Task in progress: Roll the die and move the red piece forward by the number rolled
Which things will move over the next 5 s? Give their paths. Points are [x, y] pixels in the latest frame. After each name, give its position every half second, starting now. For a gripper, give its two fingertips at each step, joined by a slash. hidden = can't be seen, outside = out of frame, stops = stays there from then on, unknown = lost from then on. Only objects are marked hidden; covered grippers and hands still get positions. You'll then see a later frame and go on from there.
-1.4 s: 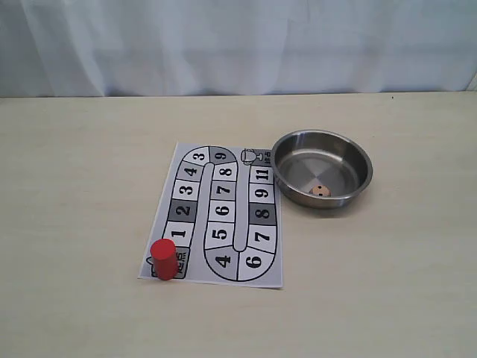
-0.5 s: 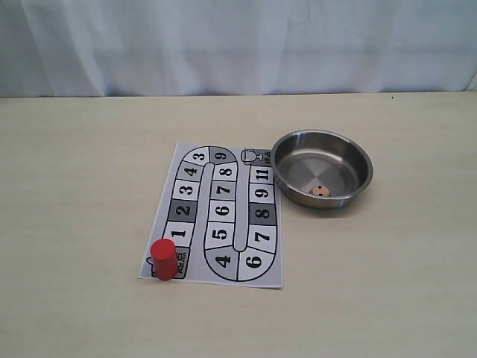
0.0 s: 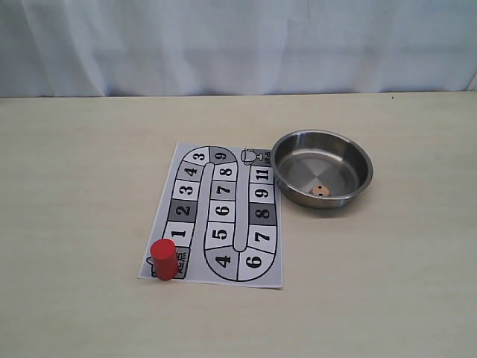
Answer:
wooden die: [320, 195] [320, 195] [320, 195] [320, 195] [320, 195] [320, 195] [320, 195] [320, 193] [324, 179] [359, 173] [394, 201]
robot's right gripper: outside outside outside [378, 114]/[402, 111] [317, 135]/[340, 133] [306, 173]/[338, 174] [305, 187]/[335, 191] [306, 189]/[333, 193] [306, 173]/[331, 177] [355, 170]/[385, 165] [471, 208]/outside

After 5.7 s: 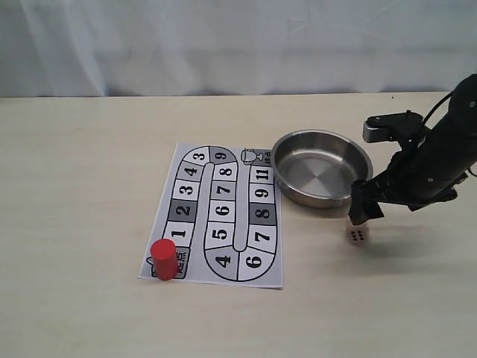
wooden die: [357, 232] [331, 239] stops
robot's right gripper: [355, 218]/[409, 206] [383, 219]/[441, 205] [404, 232]/[419, 229] [361, 244]/[365, 243] [350, 250]/[352, 249] [347, 252]/[350, 251] [352, 257]/[355, 256] [269, 236]/[280, 226] [169, 242]/[204, 217] [142, 248]/[176, 221] [140, 252]/[173, 228]

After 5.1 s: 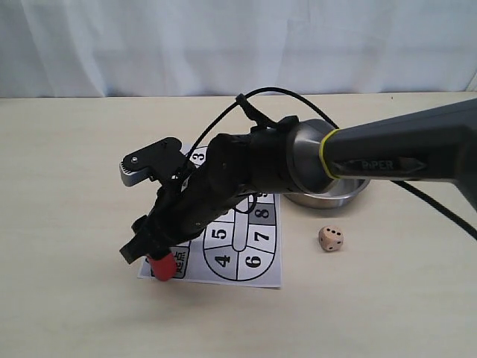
red cylindrical game piece: [161, 261] [162, 262] [163, 262] [163, 262] [168, 249] [177, 227] hidden hidden hidden [186, 181] [186, 181]
robot's right gripper: [139, 251]/[173, 227] [139, 250]/[173, 226] [141, 257]/[175, 231] [143, 271]/[176, 244] [151, 259]/[171, 240] [166, 214]/[187, 199] [157, 195]/[178, 181] [171, 198]/[191, 185] [175, 184]/[194, 173] [165, 182]/[194, 169] [164, 153]/[192, 143]

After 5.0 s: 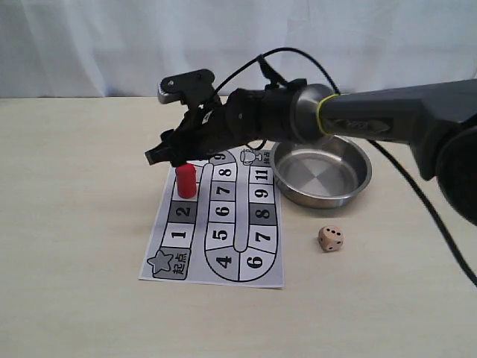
robot's right gripper: [164, 153]/[192, 143] [250, 117]/[253, 116] [345, 130]/[348, 130] [390, 124]/[393, 124] outside outside outside outside outside outside outside

